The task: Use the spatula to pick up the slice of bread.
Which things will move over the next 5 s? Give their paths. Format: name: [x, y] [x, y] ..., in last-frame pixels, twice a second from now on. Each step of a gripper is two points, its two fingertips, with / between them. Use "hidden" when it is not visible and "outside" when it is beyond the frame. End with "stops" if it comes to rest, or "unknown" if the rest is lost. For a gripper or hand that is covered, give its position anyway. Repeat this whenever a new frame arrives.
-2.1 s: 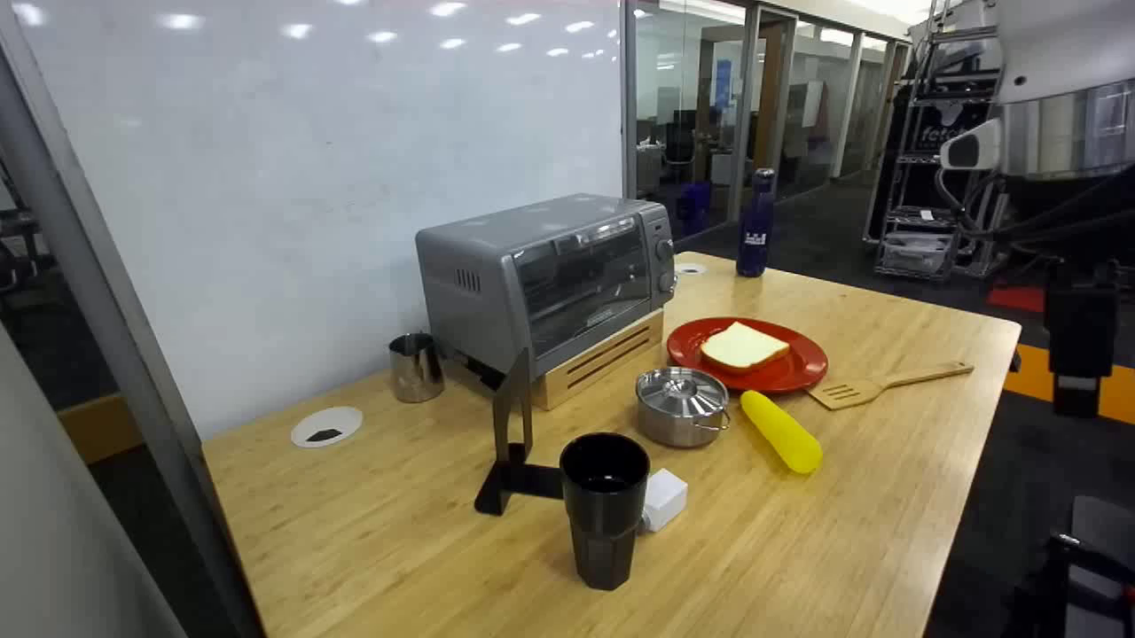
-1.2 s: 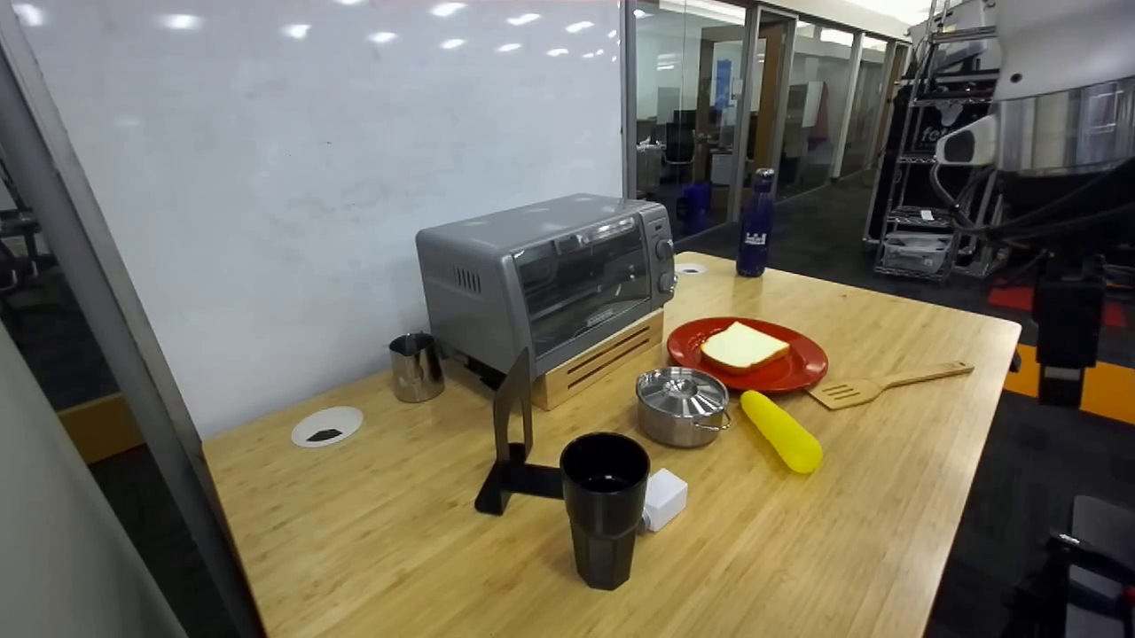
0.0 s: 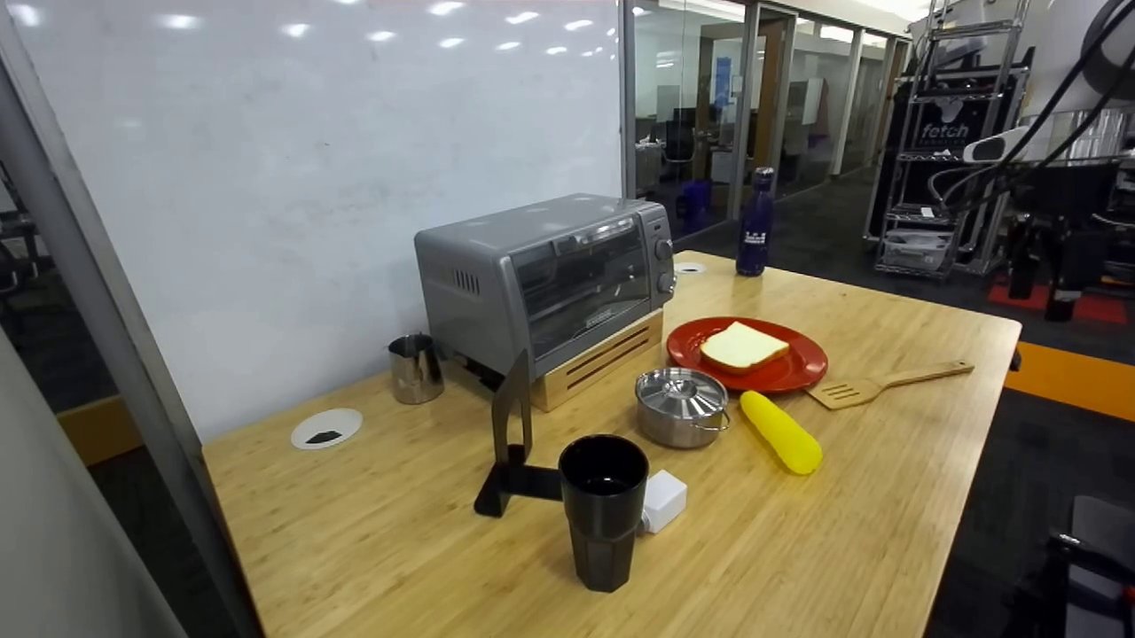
gripper: [1016, 298]/[1052, 318] [1014, 296]/[1050, 316] [1013, 292]/[1049, 313] [982, 283]/[1023, 308] [947, 293]/[996, 317] [933, 295]/[981, 318] [933, 295]/[981, 318] [923, 302]/[970, 325] [920, 319]/[969, 344] [939, 333]/[993, 359] [946, 343]/[1001, 370]

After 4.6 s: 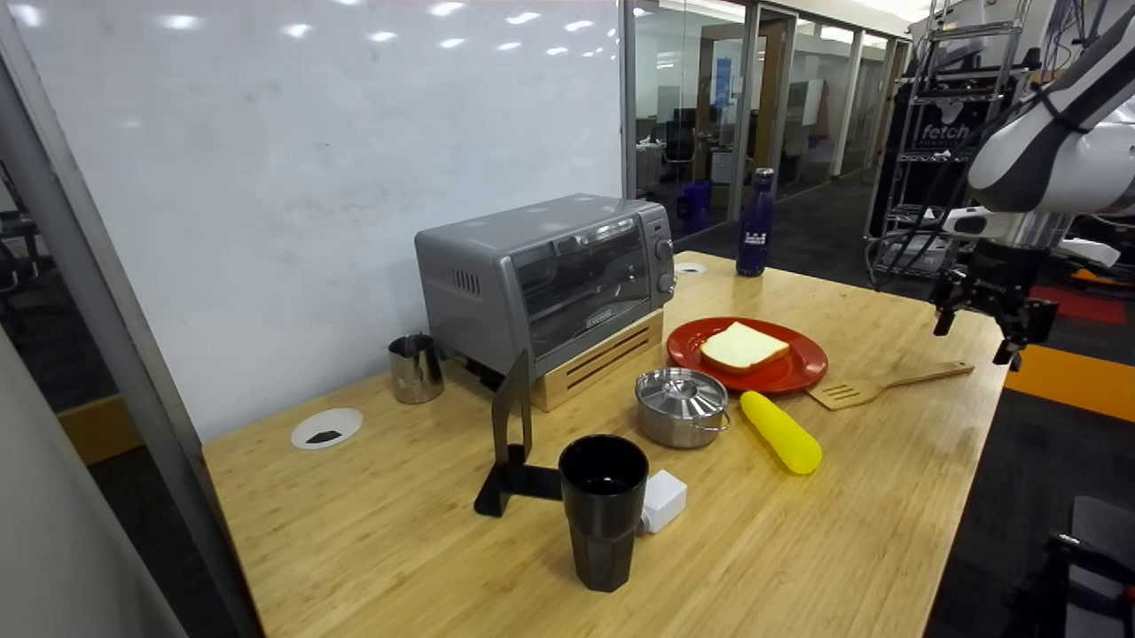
wooden slotted spatula: [883, 383] [883, 383] [883, 383] [883, 383] [883, 383] [882, 383] [881, 379] [880, 371] [913, 370] [954, 340] [951, 308]
gripper: [942, 334]/[997, 361] [944, 345]/[999, 373] [927, 345]/[979, 372] [916, 355]/[967, 381] [915, 357]/[957, 378] [930, 365]/[946, 373] [927, 360]/[941, 367] [923, 338]/[938, 345] [954, 338]/[972, 343] [1007, 305]/[1025, 308] [1017, 249]/[1034, 253]

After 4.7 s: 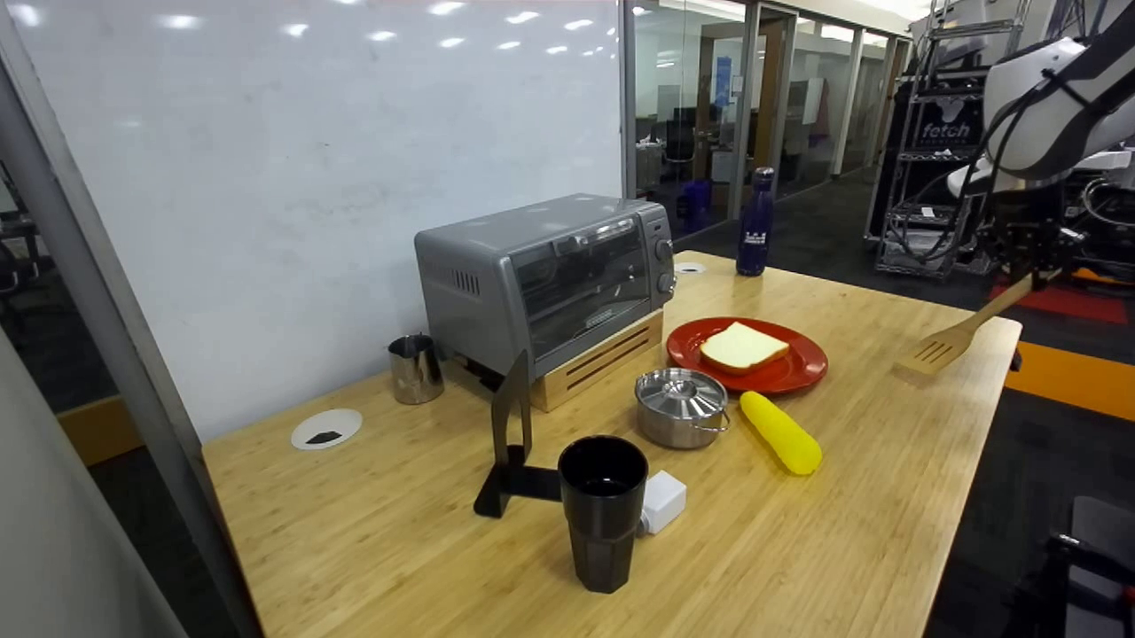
wooden slotted spatula: [967, 326] [942, 299] [918, 272] [890, 252] [843, 257] [822, 266] [813, 274] [812, 288] [815, 295] [817, 298] [815, 312]
gripper: [1016, 285]/[1034, 288] [1013, 235]/[1029, 239] [990, 214]/[1003, 218] [946, 213]/[957, 217] [896, 220]/[906, 224] [870, 232]/[880, 237] [849, 238]/[861, 242] [848, 248]/[860, 251] [845, 253]/[857, 255] [843, 249]/[857, 250] [846, 265]/[859, 269]

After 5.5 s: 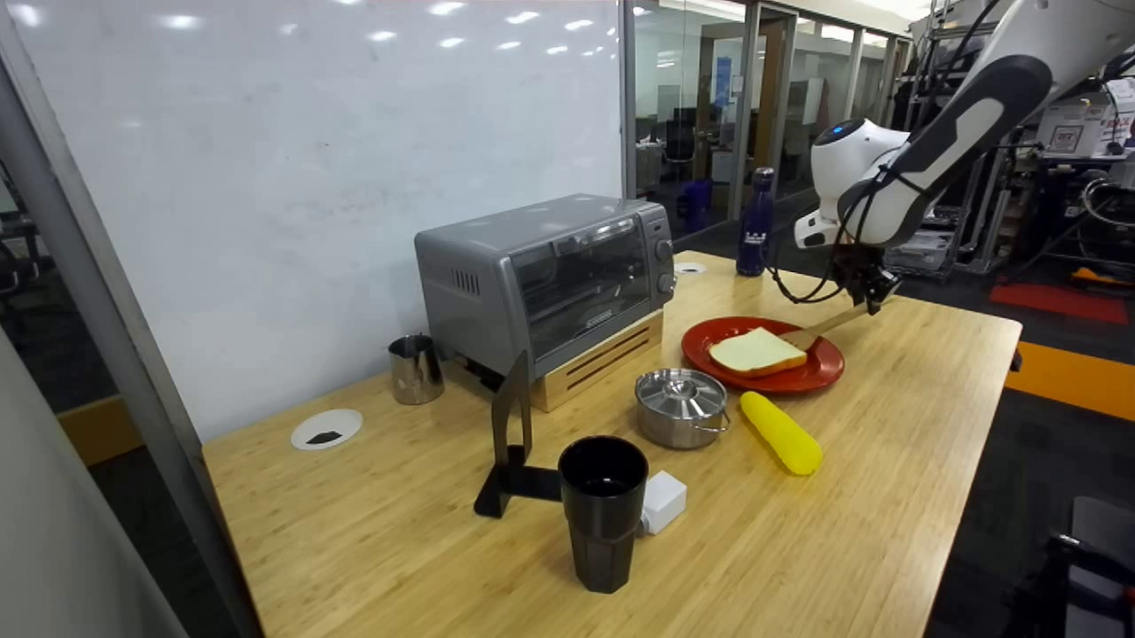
wooden slotted spatula: [819, 330] [813, 335] [805, 333] [799, 336] [793, 338] [796, 341] [807, 334] [819, 320] [832, 305] [845, 289] [853, 273]
slice of bread: [757, 354] [757, 351] [754, 349] [754, 349] [754, 349] [759, 350] [769, 342] [782, 325] [795, 309] [808, 287] [816, 269]
gripper: [859, 306]/[871, 311] [856, 320]/[867, 325] [846, 319]/[857, 324] [838, 320]/[849, 325] [830, 322]/[841, 328] [831, 326]/[843, 332] [845, 328]/[857, 335] [860, 318]/[872, 324] [864, 296]/[877, 303] [877, 286]/[892, 291] [883, 270]/[898, 274]

